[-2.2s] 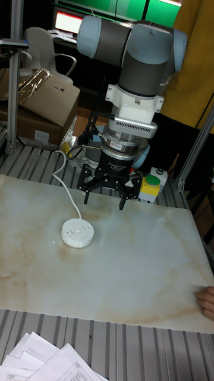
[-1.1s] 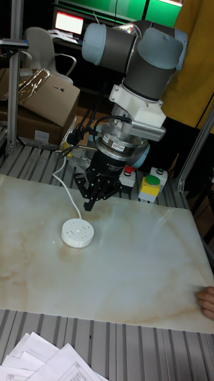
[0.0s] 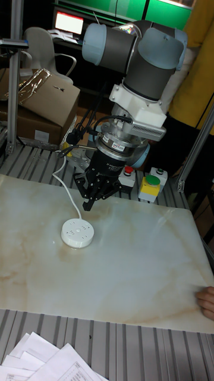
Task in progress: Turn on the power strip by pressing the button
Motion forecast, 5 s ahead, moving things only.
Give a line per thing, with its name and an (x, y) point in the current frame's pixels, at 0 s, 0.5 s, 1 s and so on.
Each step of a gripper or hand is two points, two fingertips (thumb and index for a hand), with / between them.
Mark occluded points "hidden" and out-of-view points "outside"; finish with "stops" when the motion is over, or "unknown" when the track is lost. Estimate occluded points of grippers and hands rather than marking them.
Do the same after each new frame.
black robot gripper: (86, 210)/(88, 211) (85, 210)/(88, 211) (85, 210)/(88, 210) (85, 210)/(87, 210) (85, 209)/(88, 210) (86, 209)/(89, 210) (91, 209)/(93, 209) (89, 209)/(92, 209) (87, 209)/(89, 209) stops
human hand on the left: outside outside outside outside outside (197, 262)/(198, 258) (199, 260)/(196, 257) (199, 260)/(194, 257) (198, 261)/(192, 257) (198, 261)/(190, 257) (198, 261)/(190, 257)

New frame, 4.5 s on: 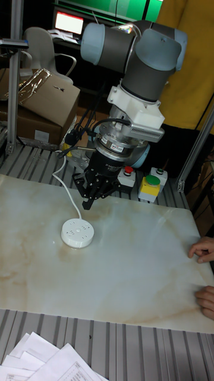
black robot gripper: (85, 209)/(88, 210) (85, 209)/(88, 210) (86, 208)/(89, 208) (89, 205)/(91, 206) (91, 203)/(94, 203) (85, 207)/(88, 207) (80, 217)/(83, 217) (75, 225)/(81, 222) (66, 227)/(82, 217) (64, 228)/(85, 214) (66, 228)/(87, 213)

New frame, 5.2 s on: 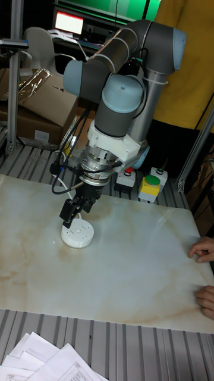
black robot gripper: (67, 227)/(87, 212) (63, 232)/(84, 216) (59, 238)/(79, 222) (58, 242)/(78, 226) (58, 244)/(78, 227) (59, 245)/(78, 229) (59, 247)/(78, 230) (59, 249)/(78, 231) (59, 249)/(78, 231) (59, 247)/(78, 230) (59, 246)/(78, 229)

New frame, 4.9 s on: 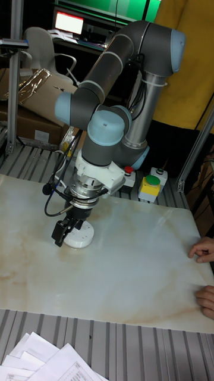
black robot gripper: (59, 246)/(78, 229) (59, 245)/(78, 228) (59, 246)/(78, 229) (59, 247)/(79, 229) (59, 250)/(79, 231) (59, 253)/(78, 233) (62, 248)/(81, 230) (66, 242)/(81, 229) (72, 235)/(79, 229) (75, 231)/(77, 230) (75, 231)/(77, 230)

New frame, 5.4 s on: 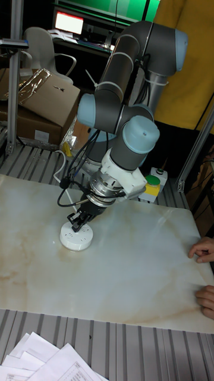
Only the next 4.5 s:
black robot gripper: (75, 232)/(77, 231) (77, 231)/(79, 230) (80, 230)/(82, 229) (83, 229)/(85, 228) (86, 229)/(88, 229) (89, 230)/(91, 230) (90, 236)/(93, 236) (92, 241)/(95, 241) (94, 247)/(97, 247) (95, 253)/(98, 253)

